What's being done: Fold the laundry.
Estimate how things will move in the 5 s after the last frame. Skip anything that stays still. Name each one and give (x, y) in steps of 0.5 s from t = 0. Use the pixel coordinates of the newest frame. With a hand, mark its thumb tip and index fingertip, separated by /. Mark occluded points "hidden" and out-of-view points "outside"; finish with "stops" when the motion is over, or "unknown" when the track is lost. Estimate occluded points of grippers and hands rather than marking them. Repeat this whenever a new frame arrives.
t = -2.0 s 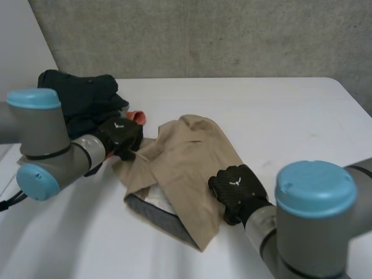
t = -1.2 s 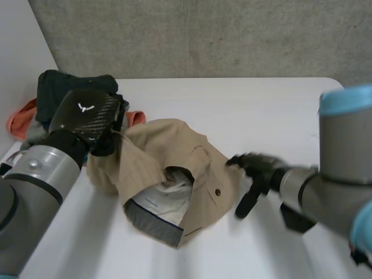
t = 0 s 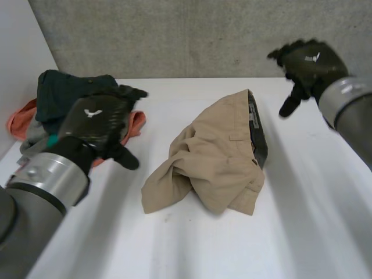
khaki shorts: (212, 158) (213, 158) (186, 67) (201, 138) (215, 172) (216, 170) (214, 155) (198, 176) (196, 185) (194, 181) (169, 176)
left robot hand: (136, 166)/(146, 94) (152, 203)/(160, 178) (70, 6)/(74, 0) (108, 47)/(108, 35) (100, 93)/(122, 50) (134, 167)/(152, 126) (136, 146)/(143, 125) (129, 146)/(141, 106) (126, 192)/(141, 149) (126, 207)/(140, 178) (116, 181)/(127, 167)
right robot hand: (282, 115)/(268, 56) (249, 206)/(240, 173) (296, 19)/(303, 7) (276, 70)/(270, 53) (278, 121)/(259, 67) (275, 177)/(263, 145) (284, 150)/(275, 132) (259, 146)/(244, 108) (274, 178)/(250, 125) (271, 185)/(253, 151) (266, 167)/(255, 143)

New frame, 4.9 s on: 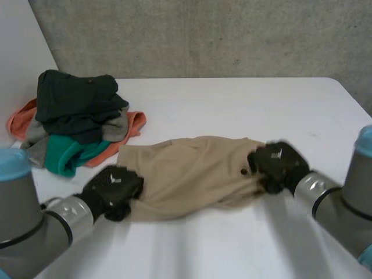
khaki shorts: (193, 177) (73, 175) (83, 171) (137, 160) (179, 164) (192, 169) (183, 137) (178, 115) (189, 165) (191, 174) (189, 174)
left robot hand: (127, 212)/(138, 196) (73, 59)/(81, 47) (101, 39)/(109, 30) (104, 53)/(110, 42) (117, 125)/(122, 113) (125, 147)/(130, 136) (126, 135)/(132, 124) outside (113, 73)/(115, 34) (127, 174)/(146, 116) (131, 234)/(146, 199)
right robot hand: (263, 184)/(252, 171) (280, 96)/(265, 31) (229, 178)/(219, 125) (224, 153)/(221, 129) (228, 133)/(219, 93) (228, 163)/(219, 131) (265, 119)/(264, 110) (292, 37)/(295, 29) (245, 89)/(239, 48) (275, 165)/(247, 113) (266, 207)/(248, 182)

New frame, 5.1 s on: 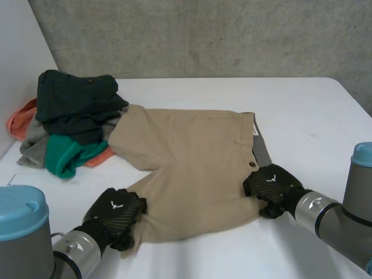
khaki shorts: (188, 174) (198, 182) (209, 173) (217, 156) (216, 160) (228, 159) (223, 165) (220, 172) (225, 168) (240, 157) (254, 147)
left robot hand: (131, 243)/(144, 214) (137, 247)/(149, 229) (134, 142)/(140, 128) (147, 113)/(159, 66) (138, 164)/(158, 108) (137, 158)/(151, 97) (137, 141)/(149, 74) (175, 151)/(190, 92) (199, 189)/(217, 137) (201, 186)/(227, 122) (204, 183)/(237, 106)
right robot hand: (262, 213)/(247, 194) (286, 185)/(275, 171) (272, 142)/(265, 127) (274, 119)/(266, 71) (293, 187)/(279, 141) (297, 165)/(291, 151) (210, 154)/(201, 132) (250, 150)/(237, 98) (247, 169)/(234, 131) (266, 152)/(257, 123) (284, 136)/(279, 114)

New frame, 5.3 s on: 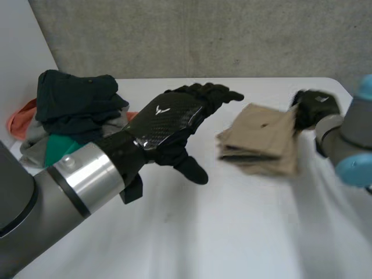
khaki shorts: (263, 141) (307, 137) (350, 133) stops
dark navy shorts: (79, 105) (79, 105) (79, 105) (79, 105) (79, 94) (101, 99) (208, 182) (245, 195) (262, 192) (253, 194) (227, 201)
grey towel: (67, 135) (67, 135) (67, 135) (67, 135) (67, 125) (78, 123) (137, 166) (150, 174) (150, 170) (82, 141) (37, 120)
green towel: (73, 151) (73, 151) (73, 151) (73, 151) (74, 148) (75, 143) (78, 136) (78, 135) (78, 135) (78, 137) (78, 138)
left robot hand: (205, 181)/(243, 97) (214, 181)/(251, 99) (222, 181)/(259, 101) (139, 96)/(150, 17) (84, 77)/(91, 31) (63, 89)/(75, 69) (152, 157)/(180, 107) (162, 184)/(188, 135) (142, 168)/(157, 135) (89, 125)/(97, 88) (103, 145)/(117, 92)
right robot hand: (295, 126)/(292, 109) outside outside (305, 91)/(291, 34) (296, 146)/(276, 91) (290, 196)/(266, 143) (304, 175)/(286, 122) (296, 166)/(283, 131) (298, 153)/(287, 134) (275, 165)/(263, 146) (259, 171)/(233, 132)

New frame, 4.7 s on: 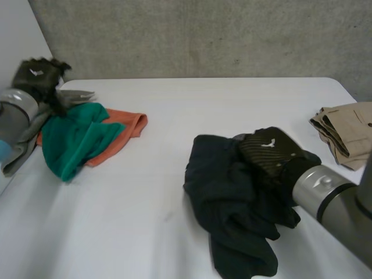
dark navy shorts: (243, 196) (217, 204) (220, 193) (219, 184) (205, 180) (200, 179) (200, 179) (198, 175) (197, 170) (199, 167) (205, 120)
left robot hand: (63, 114)/(70, 68) (129, 166)/(149, 108) (147, 154)/(161, 122) (159, 147)/(171, 130) (150, 158)/(173, 113) (124, 170)/(148, 120) (145, 220)/(161, 185) (174, 251)/(192, 214) (183, 234)/(203, 201) (193, 205)/(208, 189) outside
right robot hand: (253, 178)/(240, 159) (262, 167)/(228, 115) (257, 152)/(236, 120) (257, 146)/(244, 125) (283, 173)/(258, 131) (266, 185)/(235, 140) (288, 194)/(252, 155) (292, 209)/(264, 178) (278, 206)/(259, 183) (278, 190)/(266, 173) outside

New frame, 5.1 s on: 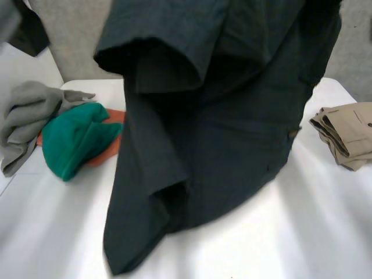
dark navy shorts: (206, 110) (219, 199) (219, 199) (190, 189) (162, 180) (162, 180) (163, 180) (160, 170) (156, 158) (187, 153) (212, 156)
left robot hand: outside (138, 104)/(141, 56) (189, 165)/(210, 120) (158, 139)/(173, 97) (126, 113)/(135, 73) (133, 187)/(145, 155) (140, 261)/(154, 238) (140, 245)/(152, 224) (138, 206)/(147, 187) (120, 156)/(131, 139) (123, 113)/(132, 102)
right robot hand: outside (239, 108)/(228, 60) (283, 167)/(259, 117) (280, 187)/(250, 136) (278, 207)/(242, 155) (270, 197)/(242, 157) (263, 187)/(242, 159) (258, 181)/(241, 158) (254, 177)/(239, 157) (276, 122)/(266, 106) (269, 118)/(261, 104)

